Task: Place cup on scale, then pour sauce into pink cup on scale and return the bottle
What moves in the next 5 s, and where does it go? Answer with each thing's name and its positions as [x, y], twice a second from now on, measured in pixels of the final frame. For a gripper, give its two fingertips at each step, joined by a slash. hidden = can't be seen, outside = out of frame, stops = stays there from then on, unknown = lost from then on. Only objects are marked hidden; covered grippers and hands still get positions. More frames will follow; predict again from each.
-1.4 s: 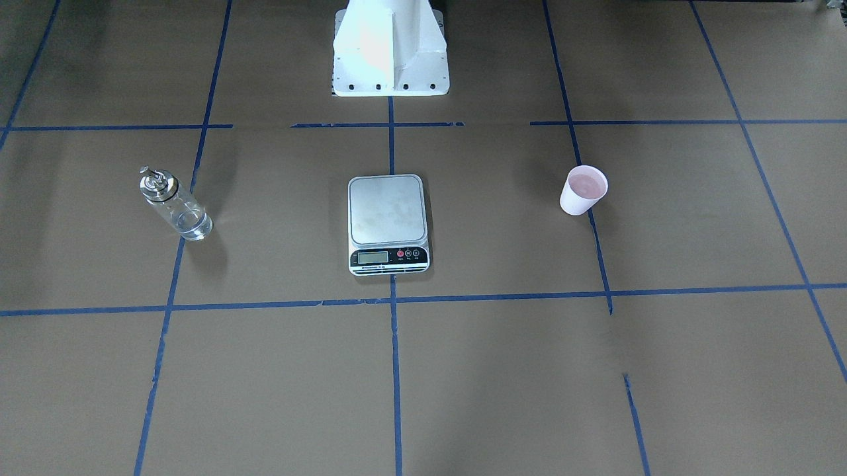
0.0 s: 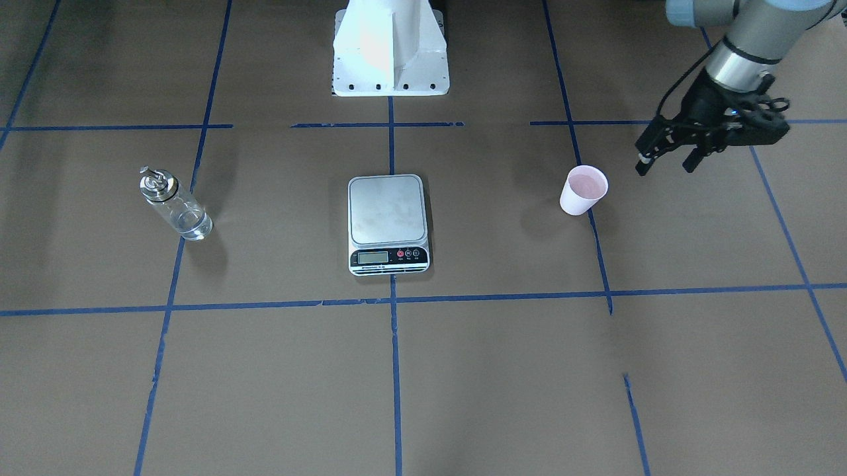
pink cup: [582, 190] [582, 190] [582, 190] [582, 190] [580, 185] [577, 181] [546, 182] [486, 188] [426, 194] [396, 197] [385, 198]
robot's left gripper: [685, 170]/[641, 173] [652, 175]/[609, 180] [641, 178]/[599, 183] [632, 182]/[591, 187] [620, 182]/[582, 186] [594, 185]/[590, 185] [584, 164]/[583, 164] [526, 155]/[524, 155] [446, 181]/[444, 181] [405, 188]/[404, 188] [400, 188]/[399, 189]

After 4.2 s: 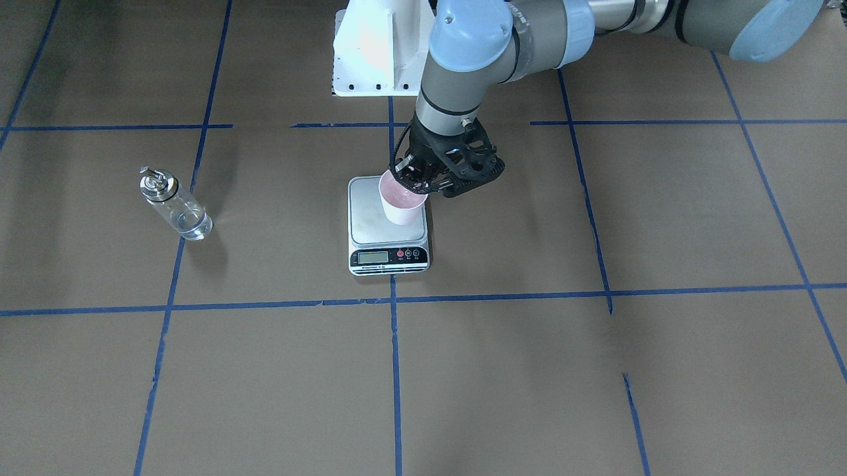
pink cup: [402, 197] [392, 198] stops
robot's left gripper: [423, 187]/[421, 188] [401, 188]/[399, 189] [403, 190]/[401, 191] [408, 193]/[406, 194] [426, 179]/[395, 191] [450, 163]/[406, 177] [476, 144]/[429, 155] [510, 136]/[462, 143] [538, 136]/[488, 139] [611, 143]/[558, 141] [722, 156]/[662, 152]
robot's right gripper: outside outside outside outside outside [48, 80]/outside [158, 97]/[105, 93] [200, 105]/[149, 104] [199, 127]/[150, 131] [191, 152]/[141, 155] [194, 167]/[143, 169]

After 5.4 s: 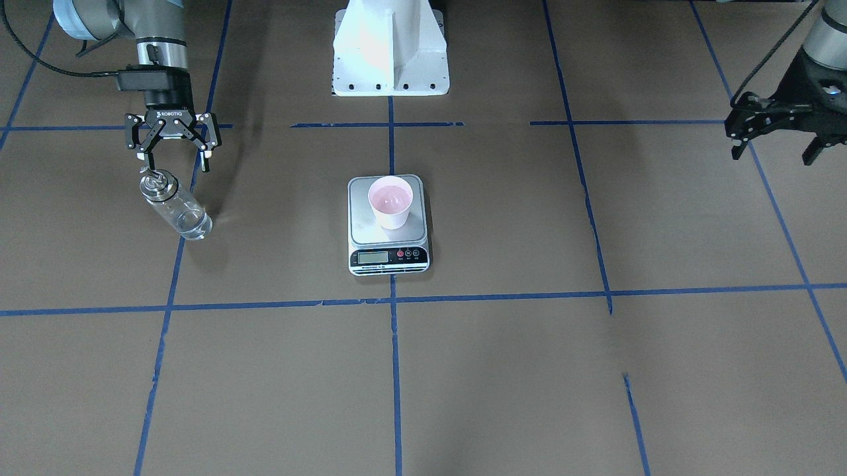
clear bottle with metal spout: [176, 205] [176, 205] [176, 205] [176, 205] [179, 206] [185, 207] [188, 208] [183, 208] [178, 208] [179, 205] [196, 198]
robot's left gripper: [803, 162]/[737, 156] [832, 166]/[763, 160] [837, 166]/[768, 161] [837, 166]/[768, 162] [836, 166]/[767, 162] [836, 166]/[766, 162] [836, 166]/[767, 162] [840, 166]/[771, 161] outside/[816, 153] outside outside
robot's right gripper: [204, 174]/[153, 176] [206, 194]/[154, 194] [198, 210]/[145, 209] [201, 213]/[149, 212] [208, 220]/[156, 218] [210, 221]/[161, 221] [211, 223]/[175, 227] [199, 225]/[156, 230] [197, 226]/[149, 231] [200, 227]/[151, 229] [215, 217]/[172, 212]

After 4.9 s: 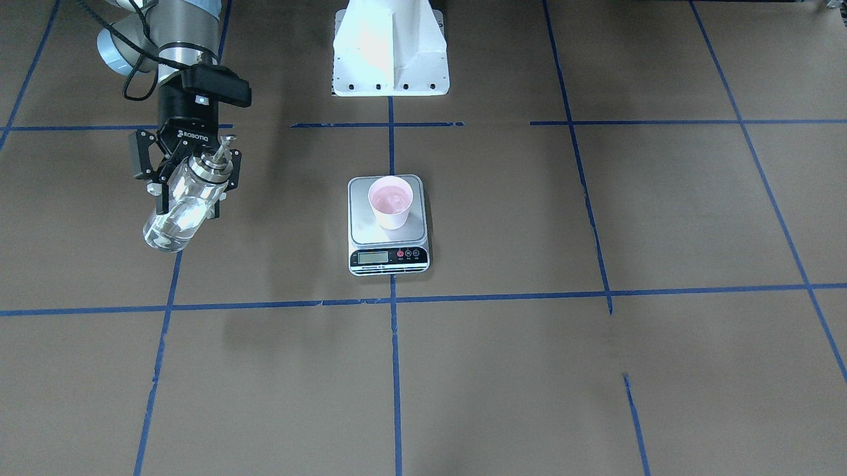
clear bottle with metal spout: [189, 198] [231, 193] [264, 189] [272, 191] [279, 193] [285, 193] [289, 193] [290, 192] [288, 188] stops
robot's right gripper: [211, 219]/[166, 215] [253, 206]/[219, 195] [277, 211]/[254, 197] [285, 213]/[271, 195] [284, 215]/[275, 196] [291, 215]/[287, 194] [289, 215]/[293, 192] [284, 216]/[291, 193] [281, 212]/[291, 188] stops

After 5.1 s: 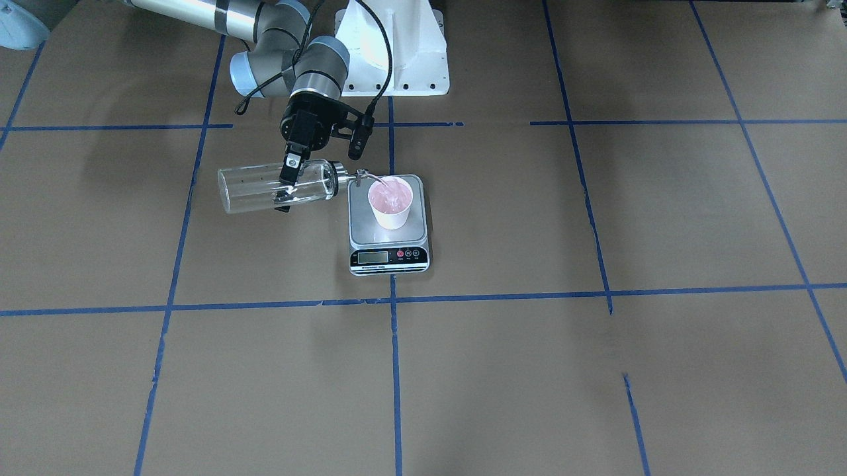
clear bottle with metal spout: [285, 185] [288, 191] [291, 198] [295, 202] [293, 202] [286, 206] [271, 221] [220, 226] [169, 229] [141, 224] [139, 218]
robot's right gripper: [281, 209]/[287, 184] [287, 215]/[286, 192] [297, 221]/[286, 200] [306, 223]/[282, 206] [306, 220]/[272, 209] [311, 222]/[272, 218] [293, 239]/[252, 238] [249, 249]/[209, 250] [195, 250]/[154, 251] [160, 242]/[119, 239] [158, 237]/[120, 233]

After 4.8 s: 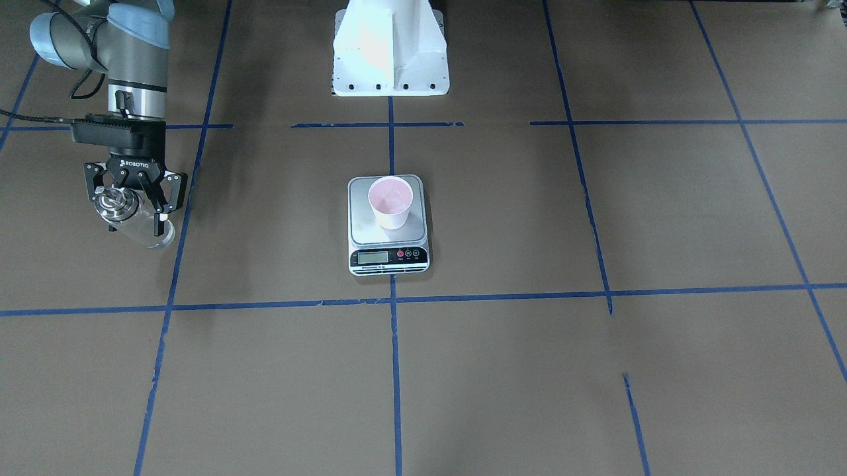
clear bottle with metal spout: [135, 217] [144, 219] [153, 221] [155, 221] [157, 221] stops
robot's right gripper: [156, 236]/[116, 232] [167, 237]/[129, 233] [174, 239]/[137, 235] [177, 239]/[141, 235] [177, 239]/[141, 235] [179, 238]/[142, 234] [180, 238]/[144, 234] [181, 237]/[145, 233] [187, 235]/[139, 230] [190, 231]/[138, 225] [191, 224]/[139, 218]

